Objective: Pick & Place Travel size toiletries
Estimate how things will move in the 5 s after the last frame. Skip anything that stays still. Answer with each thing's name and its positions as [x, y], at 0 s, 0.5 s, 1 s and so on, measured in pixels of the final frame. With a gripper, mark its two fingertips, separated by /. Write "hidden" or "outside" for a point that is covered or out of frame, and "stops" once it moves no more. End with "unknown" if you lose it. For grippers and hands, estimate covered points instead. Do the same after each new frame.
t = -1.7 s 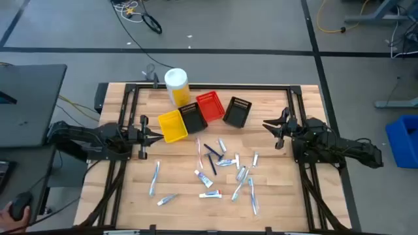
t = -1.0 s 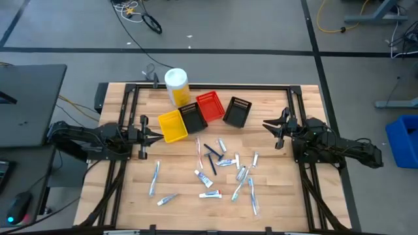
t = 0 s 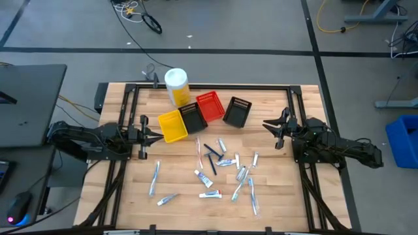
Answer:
wrapped blue toothbrush: [154, 178] [154, 178] [154, 178] [154, 178] [154, 178] [154, 178] [154, 178] [154, 178] [154, 178] [159, 171] [167, 159]
robot's left gripper: [164, 136]/[164, 137] [163, 140]/[163, 141] [161, 127]/[161, 131] [172, 130]/[173, 134] [173, 147]/[175, 150] [156, 167]/[160, 169] [154, 174]/[159, 176] [156, 177]/[161, 178] [153, 171]/[158, 172] [152, 172]/[157, 173] [160, 166]/[160, 167]
robot's right gripper: [263, 124]/[263, 121] [264, 118]/[266, 115] [265, 123]/[266, 119] [273, 118]/[272, 115] [266, 122]/[266, 119] [262, 122]/[263, 119] [262, 123]/[263, 119] [259, 126]/[261, 117] [258, 126]/[260, 117] [258, 124]/[260, 116] [254, 130]/[255, 122]

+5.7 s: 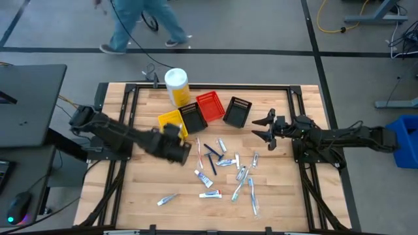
wrapped blue toothbrush: [179, 142] [177, 131] [175, 124] stops
robot's left gripper: [177, 134]/[178, 135] [182, 110]/[183, 111] [177, 119]/[179, 120] [177, 118]/[181, 120] [188, 122]/[192, 124] [191, 135]/[194, 139] [209, 159]/[209, 164] [216, 160]/[214, 166] [214, 162]/[212, 169] [209, 161]/[208, 166] [207, 167]/[207, 168]
robot's right gripper: [251, 131]/[251, 123] [246, 134]/[246, 124] [239, 136]/[239, 127] [237, 147]/[236, 137] [237, 151]/[237, 142] [227, 152]/[229, 144] [227, 152]/[229, 144] [229, 153]/[232, 145] stops

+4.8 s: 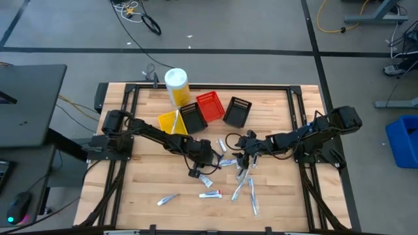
dark blue razor: [211, 163] hidden hidden hidden hidden hidden hidden hidden [193, 121] stops
robot's left gripper: [208, 165]/[207, 167] [205, 166]/[205, 167] [201, 125]/[202, 126] [195, 114]/[196, 114] [194, 116]/[196, 117] [196, 117]/[200, 120] [190, 123]/[194, 127] [191, 150]/[194, 156] [195, 159]/[197, 165] stops
robot's right gripper: [232, 154]/[235, 146] [232, 154]/[235, 146] [231, 155]/[234, 147] [232, 155]/[234, 147] [231, 155]/[234, 146] [232, 155]/[234, 146] [231, 155]/[234, 146] [232, 161]/[233, 153] [234, 167]/[233, 157] [233, 168]/[231, 160] [233, 168]/[232, 163]

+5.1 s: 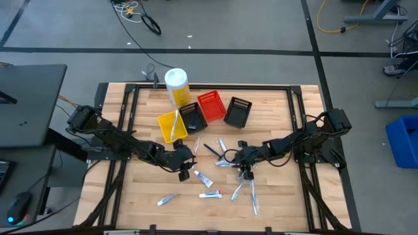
white and blue toothpaste tube: [225, 164] [224, 154] [220, 133] [214, 108] stops
robot's left gripper: [196, 157]/[197, 163] [196, 157]/[197, 163] [191, 145]/[193, 151] [187, 136]/[190, 142] stops
robot's right gripper: [233, 168]/[232, 163] [232, 167]/[232, 164] [224, 130]/[225, 128] [219, 111]/[221, 108] [218, 111]/[220, 108] [217, 111]/[220, 106] [215, 114]/[219, 106] [225, 135]/[227, 127] [238, 160]/[235, 150] [244, 167]/[238, 159] [243, 167]/[236, 159]

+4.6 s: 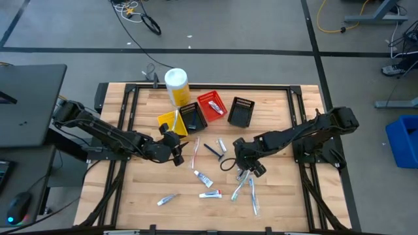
robot's right gripper: [244, 167]/[238, 159] [242, 165]/[236, 158] [239, 165]/[235, 160] [238, 164]/[235, 159] [238, 164]/[236, 161] [235, 151]/[234, 149] [240, 118]/[240, 116] [239, 117]/[239, 115] [238, 123]/[239, 119] [239, 120]/[241, 115] [235, 134]/[236, 128]

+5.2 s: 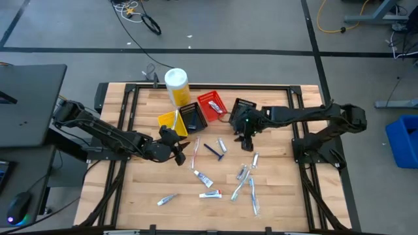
wrapped pink toothbrush: [195, 153] [195, 153] [195, 153] [195, 153] [195, 153] [194, 150] [186, 136] [178, 121] stops
robot's left gripper: [187, 138]/[190, 142] [197, 146]/[200, 150] [194, 151]/[199, 154] [193, 152]/[197, 154] [193, 153]/[196, 155] [192, 150]/[194, 151] [183, 129]/[185, 129] [177, 118]/[179, 119] [173, 122]/[175, 122] [173, 124]/[178, 126] [177, 123]/[183, 126]
robot's right gripper: [235, 141]/[235, 135] [235, 151]/[234, 144] stops

